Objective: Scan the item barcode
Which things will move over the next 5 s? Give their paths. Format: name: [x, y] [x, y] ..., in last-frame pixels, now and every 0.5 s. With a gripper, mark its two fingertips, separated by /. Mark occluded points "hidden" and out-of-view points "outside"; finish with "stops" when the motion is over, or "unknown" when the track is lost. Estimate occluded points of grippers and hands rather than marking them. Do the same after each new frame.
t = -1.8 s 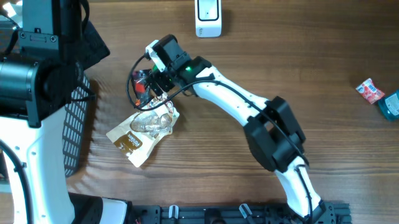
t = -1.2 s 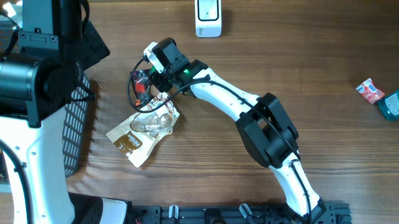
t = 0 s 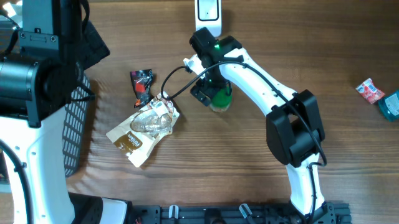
green-lidded jar: [220, 99] [220, 99] [220, 99] hidden hidden [217, 94] [221, 91] [225, 101] [212, 108] [209, 97] [216, 72]
robot's right gripper: [201, 99]/[220, 79] [207, 69]/[232, 89] [209, 82]/[213, 106] [212, 83]/[215, 108] [220, 88]/[221, 108] [208, 81]/[220, 96] [217, 103]/[232, 92] [210, 103]/[225, 93] [201, 106]/[217, 99] [209, 82]/[224, 90] [212, 75]/[225, 85]

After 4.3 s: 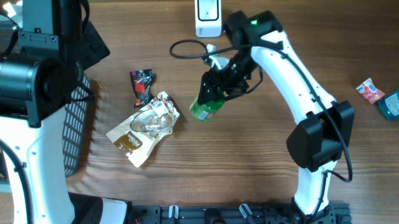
green-lidded jar: [206, 106] [213, 82] [218, 62] hidden hidden hidden hidden [208, 4] [230, 10] [289, 27] [348, 43]
robot's right gripper: [200, 103]/[216, 102] [213, 76]/[226, 86] [218, 46]/[234, 44] [211, 0]/outside outside outside outside [199, 1]/outside [200, 1]/outside outside [339, 30]/[360, 37]

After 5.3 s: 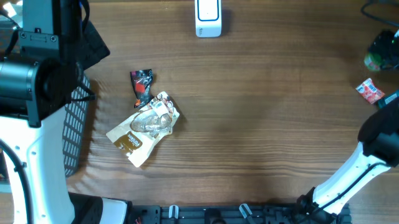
green-lidded jar: [377, 60] [372, 63] [368, 65] stops
beige snack pouch with clear window: [145, 129] [145, 129] [145, 129] [145, 129] [145, 129] [149, 127] [168, 117] [194, 102] [211, 97] [218, 106] [219, 109]
robot's left gripper: [43, 62]/[88, 39] [43, 62]/[88, 39] [43, 61]/[88, 39] [43, 61]/[88, 38] [43, 58]/[87, 35] [76, 77]/[115, 64] [118, 100]/[151, 89] [167, 97]/[174, 94] [203, 79]/[203, 79] [206, 119]/[206, 119] [205, 131]/[205, 131]
robot's right gripper: [374, 49]/[394, 59] [359, 54]/[385, 69] [233, 27]/[261, 26] [180, 102]/[199, 102] [168, 120]/[183, 120] [175, 124]/[175, 124] [203, 101]/[203, 101] [228, 88]/[228, 88] [230, 89]/[230, 89] [236, 88]/[236, 88] [237, 88]/[237, 88]

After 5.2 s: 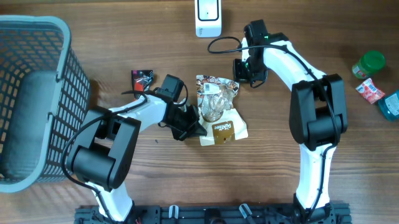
beige snack pouch with clear window: [219, 110] [220, 111] [220, 111] [220, 112] [219, 116] [218, 118] [221, 117] [223, 98] [227, 32] hidden [237, 2]
robot's left gripper: [206, 134]/[206, 134] [206, 135]/[206, 135] [206, 135]/[206, 135] [206, 136]/[206, 136] [205, 137]/[205, 137] [187, 145]/[204, 123] [166, 126]/[184, 105] [166, 125]/[184, 105] [162, 124]/[181, 104] stops
robot's right gripper: [239, 80]/[239, 80] [244, 79]/[245, 79] [229, 83]/[251, 85] [228, 88]/[234, 89] [230, 103]/[230, 103] [230, 103]/[230, 103] [236, 96]/[236, 96] [240, 82]/[240, 82] [237, 21]/[237, 20] outside outside

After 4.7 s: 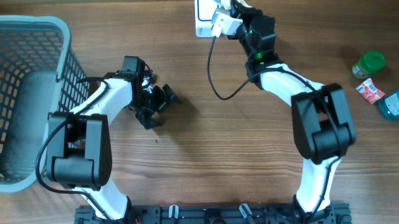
beige snack pouch with clear window: [236, 0] [238, 4] [235, 8] [230, 12] [262, 20] [318, 31] [341, 75] stops
robot's left gripper: [162, 123]/[180, 103] [162, 123]/[180, 103] [162, 123]/[180, 103] [162, 123]/[180, 103] [162, 123]/[180, 103] [161, 123]/[180, 103] [162, 115]/[180, 96] [128, 80]/[158, 67] [97, 42]/[134, 27] [76, 47]/[113, 28] [119, 66]/[151, 66]
robot's right gripper: [233, 2]/[233, 1] [222, 3]/[222, 3] [214, 12]/[214, 12] [216, 9]/[216, 8] [214, 17]/[214, 16] outside [328, 35]/[353, 37] [276, 42]/[301, 47] [155, 82]/[170, 83] [148, 90]/[162, 93] [256, 69]/[268, 79]

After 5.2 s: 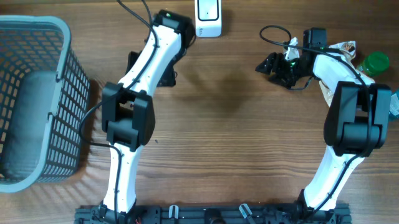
small black and red packet: hidden hidden [142, 87] [137, 92] [132, 92] hidden [216, 15] [218, 7] [218, 7] [215, 5] hidden
robot's left gripper: [128, 77]/[156, 85] [128, 99]/[154, 105] [134, 95]/[158, 93] [129, 93]/[143, 94] [127, 97]/[128, 97] [162, 79]/[162, 79] [214, 19]/[214, 19] [215, 9]/[215, 9] [215, 9]/[215, 9] [212, 12]/[212, 12] [192, 17]/[192, 17]
robot's right gripper: [257, 70]/[269, 79] [257, 70]/[269, 78] [257, 71]/[269, 79] [257, 71]/[269, 79] [257, 71]/[269, 79] [258, 71]/[271, 79] [278, 76]/[293, 85] [280, 78]/[296, 87] [281, 78]/[297, 86] [283, 76]/[299, 84] [286, 70]/[302, 77]

